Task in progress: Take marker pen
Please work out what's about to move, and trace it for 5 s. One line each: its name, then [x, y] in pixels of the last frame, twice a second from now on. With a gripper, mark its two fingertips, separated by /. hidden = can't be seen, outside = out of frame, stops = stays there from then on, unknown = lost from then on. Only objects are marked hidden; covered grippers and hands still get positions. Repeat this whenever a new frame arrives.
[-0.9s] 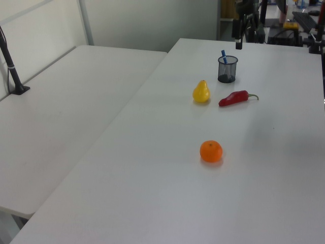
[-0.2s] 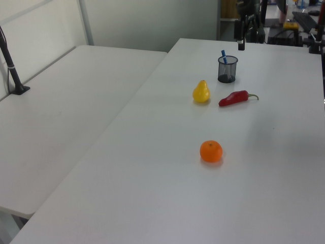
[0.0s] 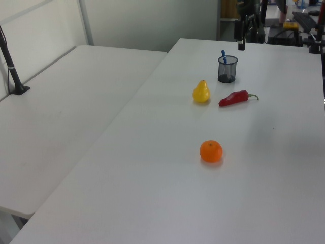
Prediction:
gripper: [252, 43]/[241, 51] [252, 42]/[241, 50] [254, 40]/[243, 48] [250, 32]/[237, 39] [241, 33]/[228, 40] [237, 36]/[223, 42] [232, 43]/[218, 48] [228, 48]/[216, 52] [223, 51]/[216, 53] [223, 52]/[217, 54] [222, 53]/[219, 54]

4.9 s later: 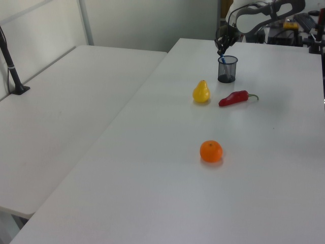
blue and white marker pen: [225, 65] [226, 56] [228, 49] [232, 47] [237, 68] [240, 94] [242, 116] [244, 125] stops
gripper: [221, 53]/[219, 54] [222, 44]/[220, 45] [224, 22]/[221, 23] [225, 34]/[222, 34] [225, 55]/[223, 56] [223, 83]/[221, 84] [226, 111]/[225, 114] [228, 119]/[226, 122] [228, 111]/[222, 122] [230, 72]/[221, 82] [247, 42]/[235, 49]

